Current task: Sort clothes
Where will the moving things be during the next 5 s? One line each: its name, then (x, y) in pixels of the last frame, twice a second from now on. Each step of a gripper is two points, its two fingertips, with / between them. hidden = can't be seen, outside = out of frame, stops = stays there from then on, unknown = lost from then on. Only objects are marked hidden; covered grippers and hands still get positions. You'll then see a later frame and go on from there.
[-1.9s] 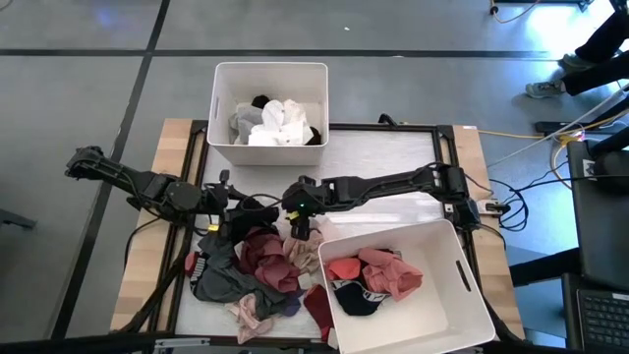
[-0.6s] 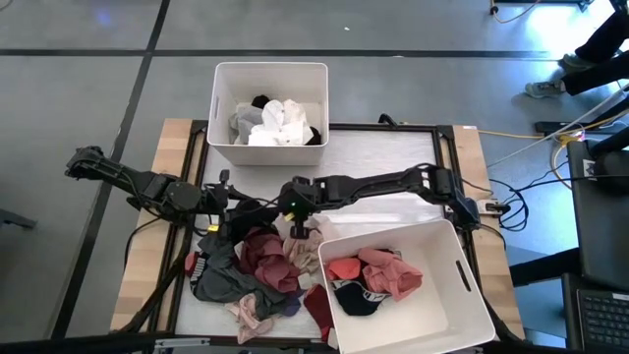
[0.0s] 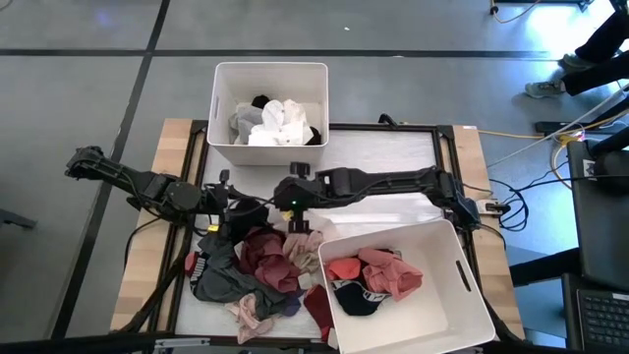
pale pink garment: (306, 225) (304, 217) (312, 201) (325, 181) (338, 161) (358, 204) (377, 248) (390, 279) (375, 265) stops
robot's right gripper: (284, 198)/(284, 198) (296, 173)/(296, 173) (317, 142)/(317, 142) (339, 126)/(339, 126) (364, 130)/(364, 130) (388, 165)/(388, 165) (415, 231)/(415, 230) (400, 252)/(400, 252) (376, 232)/(376, 232) (360, 240)/(362, 230) (327, 234)/(331, 209)

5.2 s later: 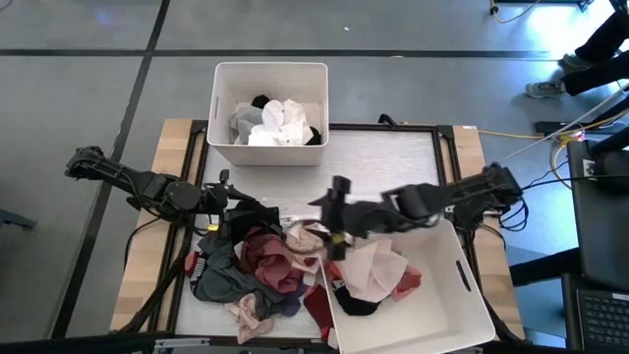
dusty rose garment: (272, 262) (273, 262) (273, 263) (274, 263) (274, 263) (278, 248) (293, 226) (338, 227) (373, 250) (371, 248) (368, 252)
robot's right gripper: (306, 228)/(309, 204) (276, 237)/(276, 216) (275, 253)/(273, 235) (276, 261)/(273, 243) (277, 248)/(276, 237) (279, 230)/(279, 230) (298, 207)/(298, 206) (345, 207)/(346, 206) (391, 244)/(391, 243) (377, 234)/(379, 225) (322, 225)/(326, 201)

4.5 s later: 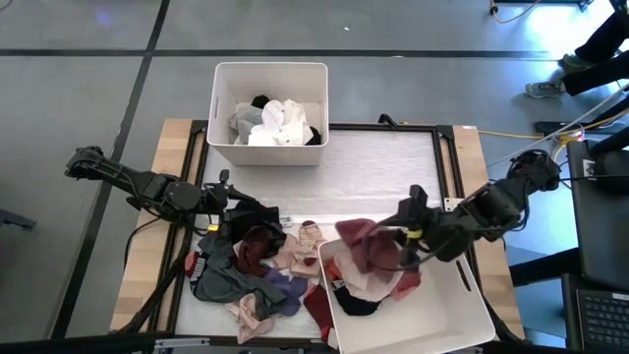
pink sock: (294, 259) (294, 259) (294, 259) (294, 259) (294, 259) (294, 260) (294, 262) (295, 258) (295, 243) (293, 217) (303, 206)
beige striped sock: (309, 242) (309, 242) (309, 242) (309, 242) (309, 242) (309, 243) (309, 245) (309, 243) (312, 237) (319, 225) (323, 218)
robot's right gripper: (377, 234)/(379, 225) (322, 225)/(326, 201) (287, 217)/(291, 196) (281, 224)/(285, 205) (284, 241)/(286, 223) (286, 246)/(287, 229) (287, 250)/(288, 234) (288, 241)/(288, 237) (289, 222)/(289, 220) (289, 200)/(289, 198) (301, 196)/(301, 194)

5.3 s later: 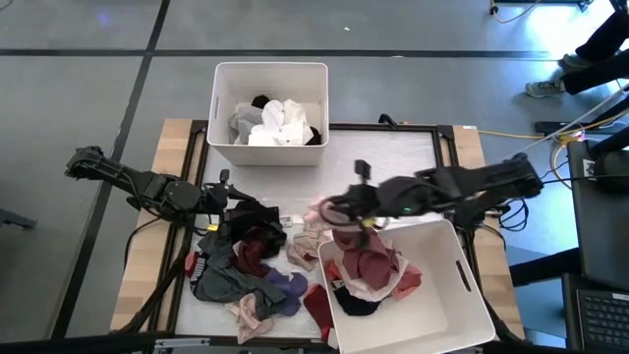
pink sock: (320, 214) (357, 234) (381, 264) (393, 276) stops
robot's left gripper: (255, 200)/(255, 211) (255, 200)/(255, 211) (255, 200)/(255, 211) (255, 200)/(255, 211) (255, 200)/(255, 211) (256, 199)/(256, 210) (261, 198)/(261, 209) (262, 219)/(263, 230) (249, 244)/(251, 254) (254, 240)/(256, 250) (257, 243)/(257, 245)
robot's right gripper: (326, 207)/(326, 205) (378, 234)/(378, 231) (419, 268)/(420, 266) (428, 276)/(437, 271) (390, 240)/(400, 228) (338, 207)/(345, 188) (305, 196)/(306, 176) (320, 200)/(321, 180) (340, 201)/(340, 182) stops

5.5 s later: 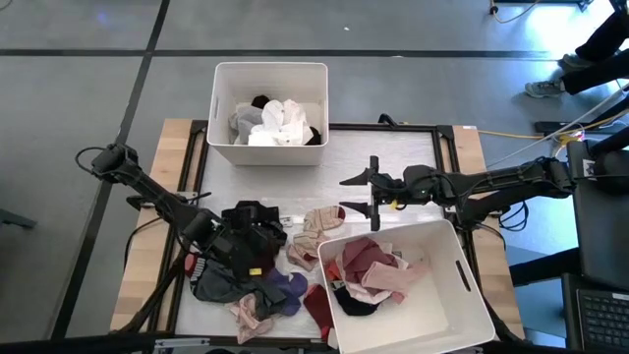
dark maroon garment: (257, 249) (279, 242) (298, 239) (308, 241) (329, 252) (347, 261) stops
robot's left gripper: (271, 241)/(271, 241) (289, 231)/(289, 231) (295, 219)/(295, 219) (299, 216)/(299, 216) (343, 232)/(343, 232) (346, 252)/(346, 252) (333, 243)/(327, 258) (282, 208)/(281, 223) (266, 207)/(266, 220) (265, 218)/(265, 230) (272, 229)/(271, 241)

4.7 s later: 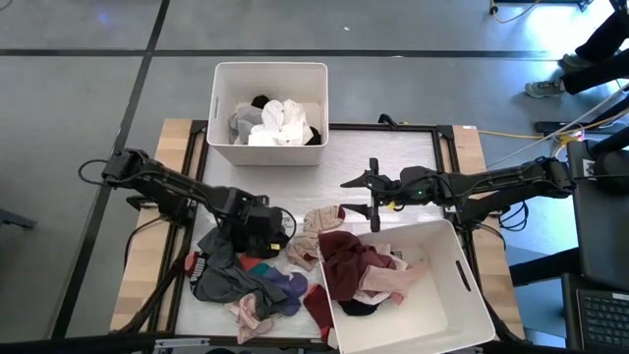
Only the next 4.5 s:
black garment: (255, 224) (254, 224) (253, 223) (258, 219) (265, 196) (271, 159) (277, 123) (269, 89) (265, 98) (265, 117)
robot's left gripper: (270, 227)/(268, 239) (275, 230)/(274, 242) (268, 219)/(268, 228) (274, 220)/(274, 221) (286, 211)/(286, 212) (295, 176)/(295, 178) (277, 105)/(278, 106) (255, 44)/(256, 46) (255, 69)/(256, 70) (253, 98)/(259, 104)

